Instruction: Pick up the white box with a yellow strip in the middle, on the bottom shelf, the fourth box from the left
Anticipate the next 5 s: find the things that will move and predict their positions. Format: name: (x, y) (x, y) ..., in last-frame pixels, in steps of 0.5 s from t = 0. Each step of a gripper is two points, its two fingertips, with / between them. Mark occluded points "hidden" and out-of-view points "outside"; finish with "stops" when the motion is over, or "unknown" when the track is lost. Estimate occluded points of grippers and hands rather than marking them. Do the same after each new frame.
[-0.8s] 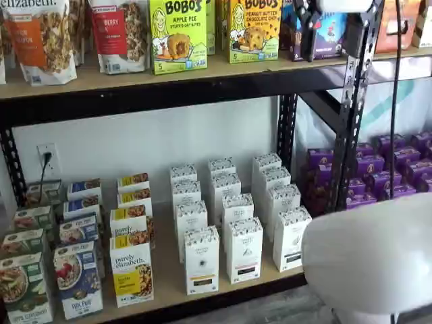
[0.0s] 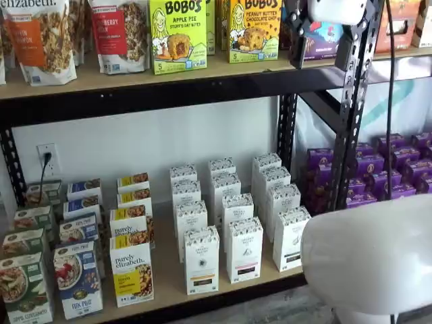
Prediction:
gripper: (298, 61)/(339, 65) (292, 69)/(333, 70) (288, 82)/(327, 79) (282, 91)/(319, 86) (267, 109)/(303, 105) (249, 130)/(283, 126) (241, 145)/(274, 140) (232, 162)/(263, 156) (218, 184)/(248, 178) (208, 193)/(237, 188) (207, 196)/(234, 191)

